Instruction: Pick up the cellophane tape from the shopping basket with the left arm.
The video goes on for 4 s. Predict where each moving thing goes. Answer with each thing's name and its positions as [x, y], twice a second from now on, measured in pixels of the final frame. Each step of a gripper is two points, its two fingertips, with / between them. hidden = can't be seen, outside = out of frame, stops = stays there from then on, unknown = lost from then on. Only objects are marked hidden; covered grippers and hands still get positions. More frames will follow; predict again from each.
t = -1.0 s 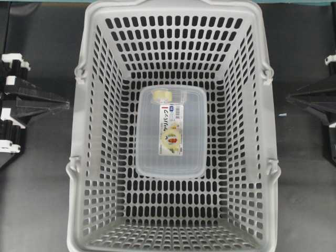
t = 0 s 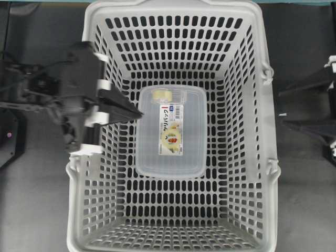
yellowish cellophane tape roll: [171, 139] [171, 139] [171, 139] [171, 139] [171, 135] [172, 128] [172, 122] stops
robot's left gripper: [142, 114]/[142, 118] [166, 104]/[164, 138] [176, 116]/[173, 153] [171, 120]/[168, 156] [174, 123]/[171, 156] [172, 126]/[168, 148] [174, 107]/[170, 134] [177, 107]/[173, 134] [178, 106]/[173, 134]
robot's right gripper: [293, 132]/[290, 93] [294, 134]/[291, 89] stops

